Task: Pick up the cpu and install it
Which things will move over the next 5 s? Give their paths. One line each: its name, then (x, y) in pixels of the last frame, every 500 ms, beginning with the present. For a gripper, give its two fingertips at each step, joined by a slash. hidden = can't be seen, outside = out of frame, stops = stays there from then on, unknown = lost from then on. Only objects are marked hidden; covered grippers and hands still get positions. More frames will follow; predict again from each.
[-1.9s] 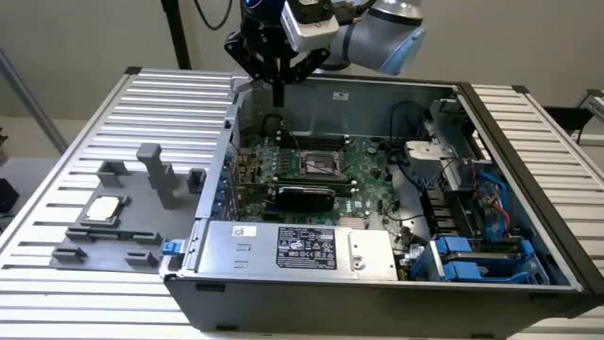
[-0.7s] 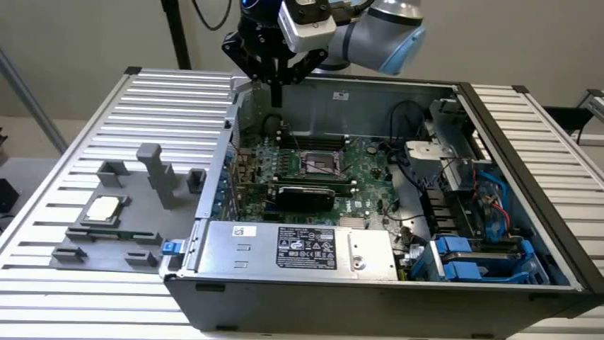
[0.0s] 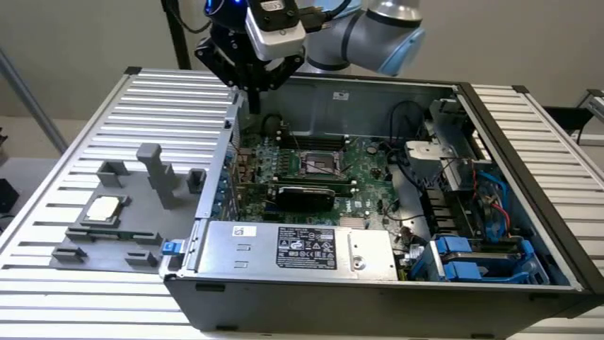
gripper: (261, 109)/(261, 109) (244, 111)/(244, 111) (227, 113)/(227, 113) (210, 113)/(210, 113) (193, 114)/(192, 114) (175, 114)/(175, 114) (158, 114)/(157, 114) (141, 115)/(140, 115) (123, 115)/(123, 115) (106, 115)/(105, 115) (89, 116)/(88, 116)

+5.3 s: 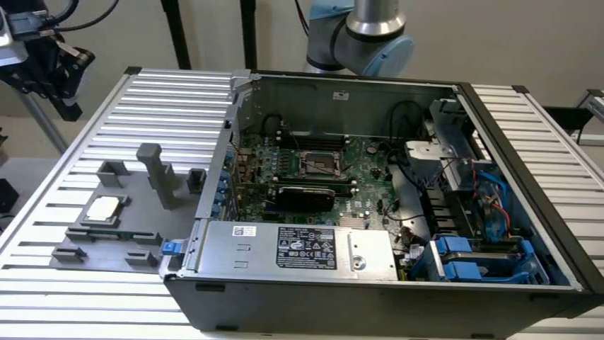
gripper: (79, 117)/(79, 117) (62, 118)/(62, 118) (50, 119)/(49, 119) (50, 119)/(49, 119) (50, 119)/(49, 119) (50, 119)/(49, 119) (56, 120)/(43, 119) (63, 119)/(35, 117) (70, 118)/(26, 115) (79, 122)/(30, 119) (85, 127)/(37, 124)

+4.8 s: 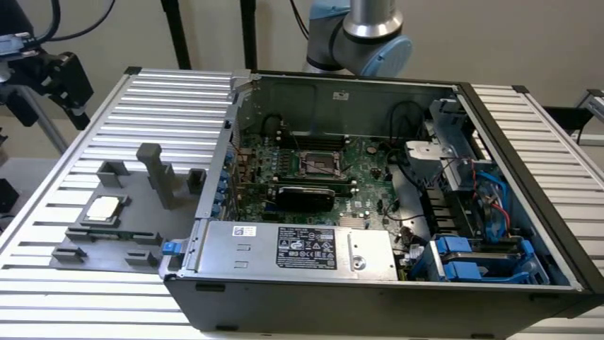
gripper: (83, 125)/(34, 122) (88, 131)/(40, 128) (91, 136)/(44, 133) (94, 141)/(48, 138) (97, 145)/(51, 142) (99, 150)/(54, 147) (102, 154)/(58, 152) (104, 159)/(60, 156) (105, 165)/(62, 162) (107, 170)/(64, 167) (109, 176)/(66, 173)

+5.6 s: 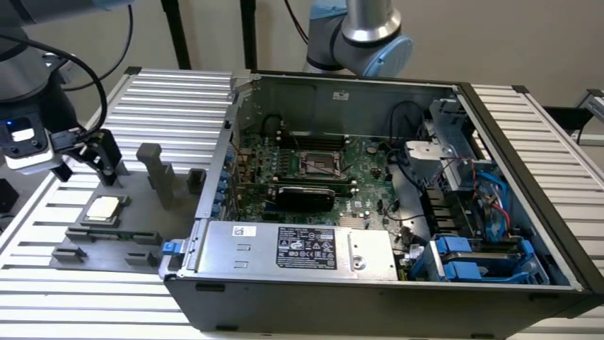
gripper: (111, 181)/(69, 178) (112, 185)/(71, 183) (111, 189)/(71, 186) (111, 193)/(71, 190) (112, 196)/(73, 193) (114, 200)/(75, 196) (116, 203)/(77, 200) (118, 206)/(80, 203) stops

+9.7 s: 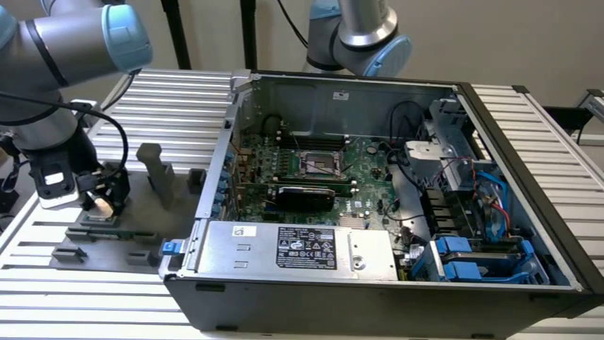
silver CPU chip: (103, 208) (103, 208) (102, 208) (102, 208) (102, 208) (99, 205) (93, 198) (89, 190) (83, 182) (78, 173) (75, 167)
gripper: (119, 211)/(90, 208) (119, 211)/(90, 208) (119, 211)/(90, 208) (119, 211)/(90, 208) (117, 211)/(91, 208) (116, 210)/(91, 207) (112, 204)/(86, 201) (107, 196)/(80, 193) (103, 187)/(75, 184) (99, 177)/(70, 174) (96, 167)/(67, 164)

